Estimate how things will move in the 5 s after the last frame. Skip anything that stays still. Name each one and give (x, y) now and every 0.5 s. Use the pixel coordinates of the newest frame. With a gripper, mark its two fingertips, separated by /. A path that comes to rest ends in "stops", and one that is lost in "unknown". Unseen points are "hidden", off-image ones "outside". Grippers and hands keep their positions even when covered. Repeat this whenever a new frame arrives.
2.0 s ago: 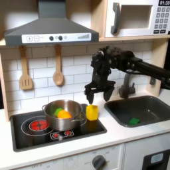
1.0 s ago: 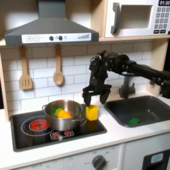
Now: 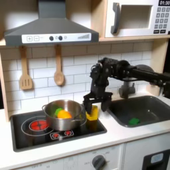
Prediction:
steel pot: (63, 115) (63, 115) (63, 115) (63, 115) (63, 115) (63, 115) (63, 115) (63, 115) (63, 115) (61, 115) (60, 115)
orange toy carrot: (63, 114) (63, 114) (63, 114) (63, 114) (63, 114) (63, 114) (63, 114) (63, 114) (63, 114) (62, 114) (60, 114)
gripper: (87, 111)/(100, 109) (91, 115)/(103, 113) (90, 114)/(103, 112) (91, 116)/(103, 113) (90, 115)/(102, 112) (90, 115)/(102, 112) (90, 115)/(102, 112) (90, 115)/(102, 112) (85, 114)/(97, 110) (85, 114)/(96, 110) (84, 115)/(95, 111)

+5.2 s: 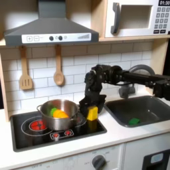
yellow block: (92, 113) (91, 114) (94, 115) (93, 109) (92, 104) (91, 98) (84, 94) (70, 96) (62, 100) (60, 104) (57, 108)
orange toy carrot: (59, 114) (59, 113) (63, 111) (62, 111) (61, 112) (59, 112) (57, 112) (60, 112) (61, 112) (60, 112) (61, 112)
gripper: (83, 115)/(94, 111) (83, 115)/(93, 112) (87, 116)/(96, 113) (88, 113)/(97, 109) (87, 106)/(96, 102) (84, 99)/(92, 95) (77, 94)/(86, 90) (62, 96)/(71, 92) (53, 98)/(63, 94) (51, 103)/(61, 100) (48, 109)/(58, 106)

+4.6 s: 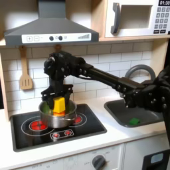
yellow block: (59, 105) (57, 109) (54, 113) (56, 114) (58, 116) (66, 115) (74, 116) (81, 117) (81, 116) (78, 116) (70, 117)
steel pot: (58, 113) (58, 113) (58, 113) (58, 113) (59, 113) (67, 113) (73, 114) (76, 115) (77, 115) (76, 115) (69, 115)
orange toy carrot: (59, 112) (62, 112) (64, 112) (64, 112) (65, 112) (72, 112) (75, 112) (73, 112) (75, 112) (76, 113) (67, 112)
gripper: (51, 105)/(61, 102) (47, 110)/(57, 107) (44, 113)/(57, 109) (43, 114)/(56, 110) (48, 116)/(61, 111) (57, 116)/(70, 111) (66, 119)/(79, 114) (73, 121)/(86, 117) (73, 118)/(85, 114) (67, 113)/(79, 108) (58, 115)/(70, 111)

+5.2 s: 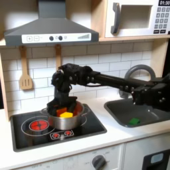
yellow block: (66, 117) (56, 116) (51, 115) (51, 115) (56, 115) (63, 117) (75, 117) (84, 117) stops
steel pot: (66, 115) (55, 114) (49, 113) (48, 113) (51, 113) (59, 114) (70, 116) (78, 116) stops
orange toy carrot: (63, 112) (53, 112) (47, 111) (44, 112) (46, 113) (54, 115) (65, 116) (73, 116) (74, 116) stops
gripper: (52, 117)/(65, 113) (42, 118)/(54, 114) (35, 115)/(47, 110) (40, 115)/(53, 110) (49, 113)/(61, 107) (55, 116)/(67, 111) (67, 118)/(80, 113) (77, 116)/(89, 111) (74, 108)/(87, 103) (77, 104)/(90, 99) (89, 105)/(102, 99)

